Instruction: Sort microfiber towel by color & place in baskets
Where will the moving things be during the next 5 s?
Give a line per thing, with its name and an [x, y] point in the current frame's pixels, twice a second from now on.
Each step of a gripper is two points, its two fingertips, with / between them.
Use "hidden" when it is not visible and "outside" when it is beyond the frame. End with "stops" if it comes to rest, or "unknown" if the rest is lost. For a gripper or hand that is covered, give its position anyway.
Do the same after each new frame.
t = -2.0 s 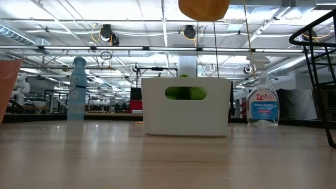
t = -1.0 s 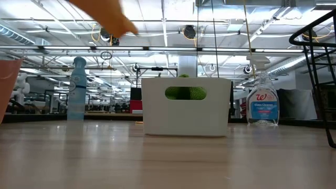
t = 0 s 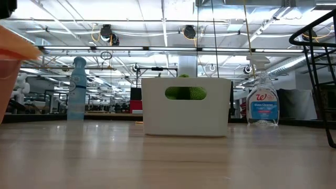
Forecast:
white plastic basket: [186, 107] [186, 107] [186, 107] [186, 107] [186, 107] [186, 107] [186, 107] [186, 107] [186, 107] [181, 97] [176, 88]
green microfiber towels: [186, 102] [186, 102] [186, 102] [186, 102] [186, 102] [186, 102] [186, 102] [186, 102] [186, 102] [180, 91] [175, 80]
robot's right gripper: outside outside outside outside outside outside outside/[188, 9] [190, 57]/[196, 59] [186, 99]/[193, 98] [180, 119]/[187, 116] [177, 117]/[184, 114]

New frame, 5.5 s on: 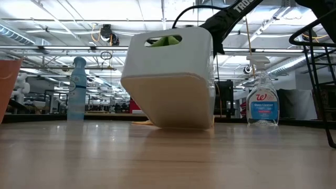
orange microfiber towel: [160, 121] [158, 121] [158, 121] [158, 121] [157, 121] [155, 120] [150, 107] [150, 66] [149, 31] [149, 3] [154, 1]
white plastic basket: [171, 78] [192, 85] [211, 103] stops
green microfiber towels: [170, 68] [192, 76] [209, 98] stops
robot's left gripper: outside outside outside outside [55, 3]/outside [56, 1]/outside outside outside outside outside outside
robot's right gripper: [173, 116]/[181, 112] [169, 114]/[177, 110] [163, 106]/[171, 103] [161, 90]/[170, 90] [175, 122]/[190, 122] [178, 132]/[188, 131] [174, 119]/[175, 119] [154, 46]/[155, 46] [155, 0]/[155, 0] outside outside

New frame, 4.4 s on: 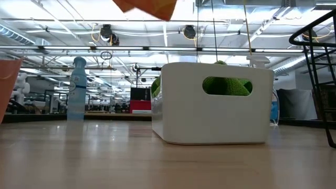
orange microfiber towel: [148, 3] [155, 1] [149, 2] [83, 2] [30, 1] hidden hidden hidden hidden hidden hidden

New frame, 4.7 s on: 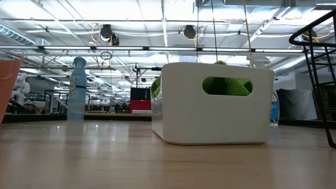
robot's left gripper: outside outside outside [74, 27]/[74, 27] [69, 34]/[69, 34] [68, 39]/[68, 39] [67, 38]/[67, 38] [69, 39]/[69, 39] stops
robot's right gripper: outside outside [267, 24]/[267, 24] [270, 36]/[270, 36] [270, 49]/[270, 49] [266, 54]/[266, 54] [264, 53]/[264, 53] [273, 46]/[273, 46] [276, 45]/[276, 45] [276, 41]/[276, 41] [268, 46]/[268, 46]

